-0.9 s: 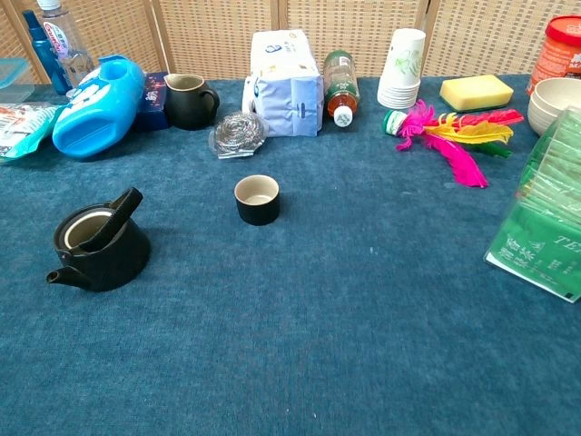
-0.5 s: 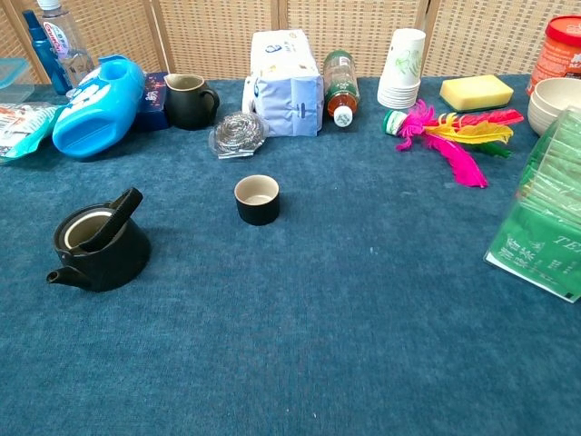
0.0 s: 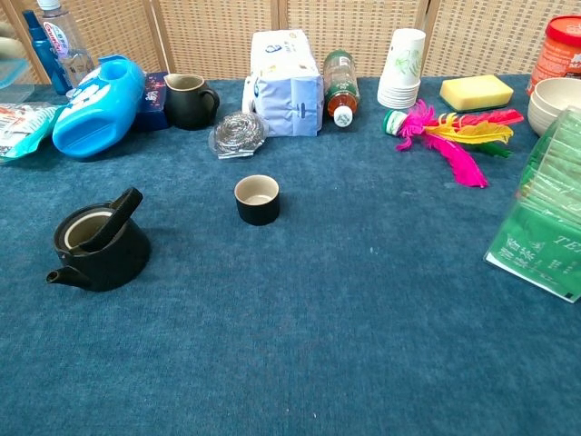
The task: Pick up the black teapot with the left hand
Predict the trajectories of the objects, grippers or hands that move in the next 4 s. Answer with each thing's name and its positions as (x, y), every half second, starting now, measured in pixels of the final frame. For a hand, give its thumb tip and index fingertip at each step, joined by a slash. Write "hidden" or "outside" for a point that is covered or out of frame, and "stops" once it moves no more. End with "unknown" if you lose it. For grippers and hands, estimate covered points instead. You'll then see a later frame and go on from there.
black teapot: (101, 245) (101, 245) (101, 245) (101, 245) (101, 245) (91, 242) (80, 211) (64, 161) (90, 155)
left robot hand: (0, 91)/(24, 52) (41, 169)/(118, 139) (77, 221)/(186, 202) (103, 226)/(216, 225) (132, 238)/(198, 242) (126, 241)/(162, 247) (103, 201)/(124, 205) (74, 120)/(93, 125) (86, 94)/(96, 103)

